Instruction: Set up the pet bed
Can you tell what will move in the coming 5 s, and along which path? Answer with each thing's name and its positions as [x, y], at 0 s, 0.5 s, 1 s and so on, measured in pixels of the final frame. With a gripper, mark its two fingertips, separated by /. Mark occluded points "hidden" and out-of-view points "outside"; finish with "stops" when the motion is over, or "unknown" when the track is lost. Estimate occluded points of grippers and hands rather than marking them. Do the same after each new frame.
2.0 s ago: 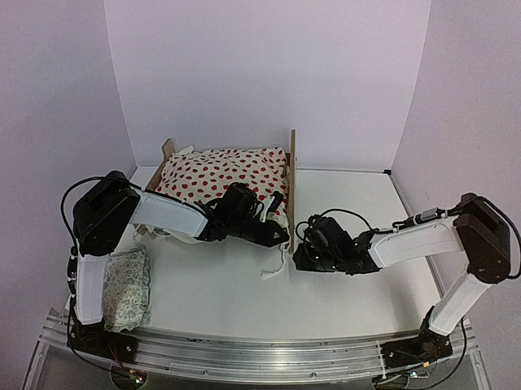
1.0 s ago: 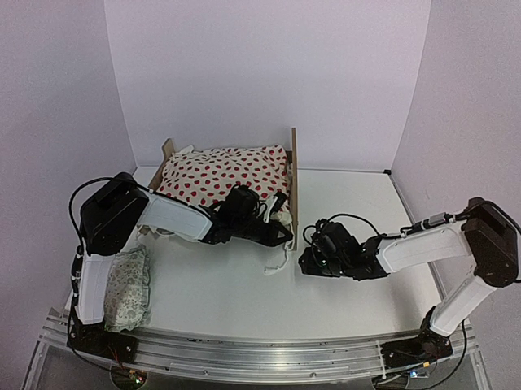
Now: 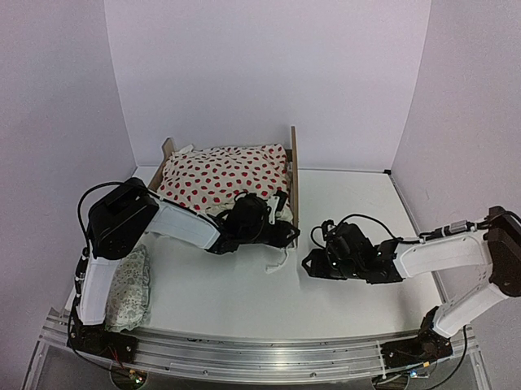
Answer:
robot's left gripper: [289, 231]/[298, 233] [277, 238]/[289, 241] [257, 243]/[269, 251] [251, 245]/[260, 256] [238, 246]/[247, 256] [230, 247]/[239, 257] [238, 247]/[244, 257] [255, 254]/[260, 265] [266, 242]/[272, 254] [273, 241]/[279, 251] [275, 248]/[275, 248]
robot's right gripper: [304, 262]/[315, 264] [308, 264]/[318, 266] [292, 259]/[304, 261] [282, 258]/[298, 264] [268, 266]/[282, 270] [269, 265]/[277, 267] [284, 273]/[284, 273] [282, 266]/[282, 266] [290, 266]/[290, 266] [292, 266]/[292, 266] [294, 264]/[294, 264]

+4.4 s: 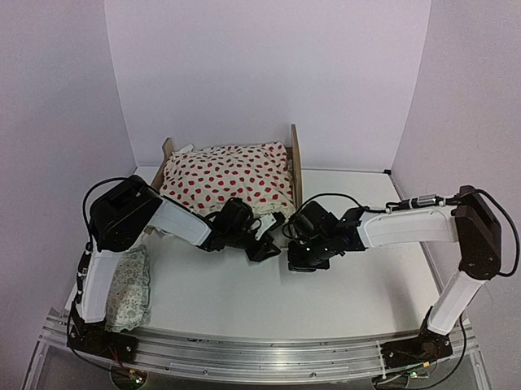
robot's left gripper: [271, 241]/[278, 252] [276, 247]/[277, 247] [275, 246]/[275, 246] [288, 222]/[288, 222] [289, 216]/[289, 216] [284, 221]/[284, 221] [277, 227]/[278, 227] [272, 225]/[272, 225] [272, 224]/[272, 224] [274, 222]/[274, 222] [287, 214]/[287, 214]
robot's right gripper: [292, 266]/[292, 266] [294, 265]/[294, 265] [293, 260]/[293, 260] [287, 257]/[294, 259] [297, 234]/[310, 236] [290, 222]/[303, 223] [290, 217]/[301, 217] [289, 217]/[300, 216] [298, 215]/[299, 215] [301, 214]/[301, 214] [307, 214]/[308, 214]

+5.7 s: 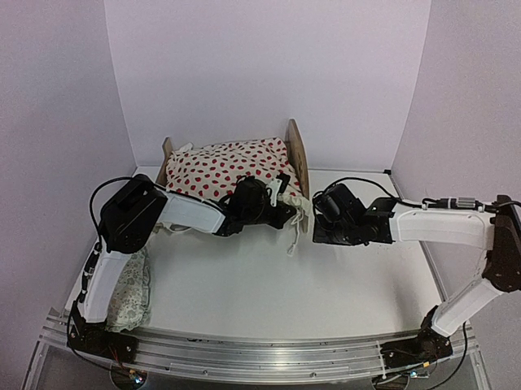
wooden pet bed frame: [231, 187] [231, 187] [231, 187] [231, 187] [231, 187] [228, 189] [223, 193] [218, 196] stops
strawberry-print cushion with ties: [230, 180] [230, 180] [230, 180] [230, 180] [230, 180] [227, 183] [223, 187] [219, 190] stops
robot's left gripper: [293, 212]/[293, 212] [284, 225]/[284, 225] [286, 228]/[286, 228] [286, 235]/[287, 235] [284, 240]/[284, 240] [277, 240]/[277, 240] [264, 259]/[264, 259] [267, 264]/[267, 264] [266, 262]/[266, 262] [267, 259]/[267, 259] [264, 263]/[264, 263]
robot's right gripper: [315, 229]/[333, 231] [307, 231]/[322, 235] [303, 243]/[317, 250] [300, 241]/[313, 250] [286, 237]/[296, 245] [289, 244]/[290, 245] [287, 259]/[288, 259] [288, 275]/[289, 275] [283, 275]/[289, 276] [283, 263]/[297, 269] [273, 242]/[285, 255]

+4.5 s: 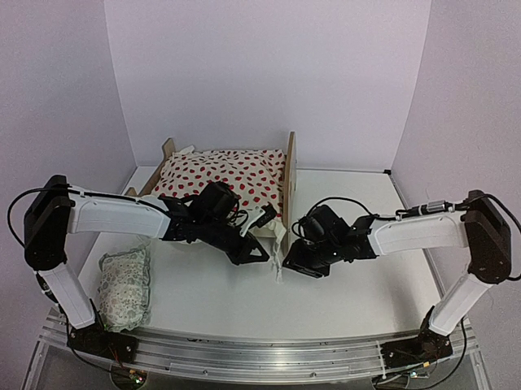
robot's left gripper: [267, 259]/[267, 259] [265, 262]/[265, 262] [262, 261]/[262, 262] [261, 263]/[261, 263] [262, 260]/[262, 260] [261, 258]/[261, 258] [259, 256]/[259, 256] [259, 252]/[259, 252] [260, 250]/[260, 250] [261, 242]/[261, 242] [259, 241]/[259, 241]
robot's right gripper: [284, 264]/[297, 269] [275, 244]/[287, 257] [273, 249]/[282, 262] [272, 249]/[281, 262] [269, 245]/[278, 259] [270, 247]/[277, 260] [273, 250]/[280, 262] [275, 243]/[281, 253] [275, 240]/[280, 248] [277, 242]/[279, 244] [273, 234]/[283, 241]

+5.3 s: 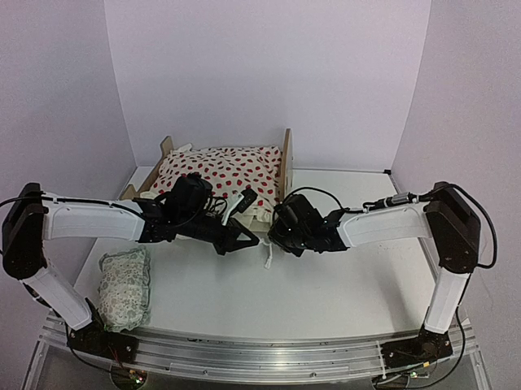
robot's left gripper: [257, 242]/[257, 242] [256, 239]/[257, 239] [263, 239]/[263, 239] [272, 230]/[272, 230] [273, 238]/[273, 238] [273, 240]/[273, 240] [274, 240]/[274, 240] stops
robot's right gripper: [273, 233]/[278, 236] [276, 235]/[276, 235] [278, 237]/[278, 237] [277, 236]/[277, 236] [277, 235]/[277, 235] [267, 232]/[273, 237] [268, 234]/[275, 239] [274, 239]/[284, 244] [290, 220]/[303, 228] [291, 239]/[300, 250] [277, 229]/[285, 240]

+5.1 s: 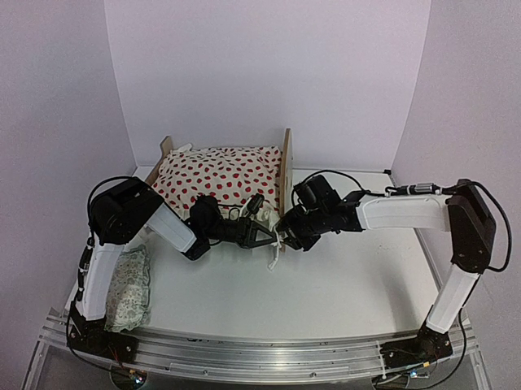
robot's left gripper: [277, 238]/[277, 238] [277, 237]/[277, 237] [272, 243]/[272, 240] [266, 243]/[271, 250] [272, 263]/[280, 274] [272, 258]/[281, 269] [276, 258]/[281, 263] [276, 258]/[276, 258] [260, 237]/[261, 237] [241, 238]/[241, 238] [240, 238]/[240, 238]
robot's right gripper: [276, 230]/[283, 240] [277, 234]/[277, 234] [280, 241]/[281, 242] [281, 241]/[281, 241] [282, 239]/[282, 239] [281, 239]/[282, 239] [281, 240]/[281, 240] [286, 238]/[287, 239] [293, 236]/[294, 236] [304, 231]/[304, 231] [317, 221]/[317, 221]

